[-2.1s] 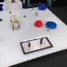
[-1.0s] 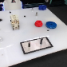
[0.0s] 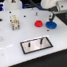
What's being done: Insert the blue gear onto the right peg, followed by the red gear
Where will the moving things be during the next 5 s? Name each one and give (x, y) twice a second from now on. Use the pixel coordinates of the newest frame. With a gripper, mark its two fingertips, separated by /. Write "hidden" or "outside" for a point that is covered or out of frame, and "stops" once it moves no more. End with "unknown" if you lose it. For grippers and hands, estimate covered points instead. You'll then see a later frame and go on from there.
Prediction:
blue gear: (51, 25) (51, 25) (51, 25) (51, 25) (52, 25) (52, 25) (54, 24) (56, 21) (56, 20) (53, 21) (49, 26)
robot gripper: (51, 21)/(65, 19) (49, 26)/(65, 24) (46, 29)/(61, 26) (46, 28)/(60, 26) (47, 28)/(59, 26) (48, 28)/(59, 26) (49, 26)/(60, 24) (51, 23)/(62, 22) (50, 22)/(62, 20) (46, 23)/(60, 21) (42, 30)/(57, 27)

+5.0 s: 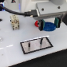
blue gear: (49, 26) (46, 33) (43, 37) (42, 40) (41, 42) (41, 43) stops
robot gripper: (42, 30)/(57, 27) (39, 37)/(54, 34) (36, 41)/(51, 38) (35, 43)/(50, 40) (35, 46)/(49, 43) (34, 46)/(51, 43) (34, 42)/(54, 39) (34, 33)/(53, 30) (32, 26)/(50, 23) (32, 23)/(48, 20) (32, 24)/(48, 21)

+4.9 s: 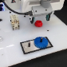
red gear: (39, 24) (39, 24) (39, 24) (40, 22) (42, 21) (44, 17) (45, 18) (46, 24) (46, 31) (45, 37) (44, 38)
robot gripper: (33, 23)/(48, 21) (32, 26)/(47, 24) (32, 26)/(47, 24) (35, 25)/(46, 23) (38, 23)/(46, 21) (40, 19)/(49, 18) (40, 21)/(50, 20) (40, 27)/(51, 25) (41, 35)/(52, 33) (39, 40)/(51, 38) (38, 41)/(50, 39)

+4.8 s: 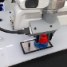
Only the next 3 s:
red gear: (44, 39) (44, 37) (44, 35) (43, 36) (43, 38) (42, 40) (42, 41)
robot gripper: (38, 42)/(49, 40) (38, 40)/(50, 38) (38, 38)/(50, 36) (38, 39)/(49, 37) (36, 41)/(50, 38) (35, 42)/(51, 39) (34, 43)/(51, 39)

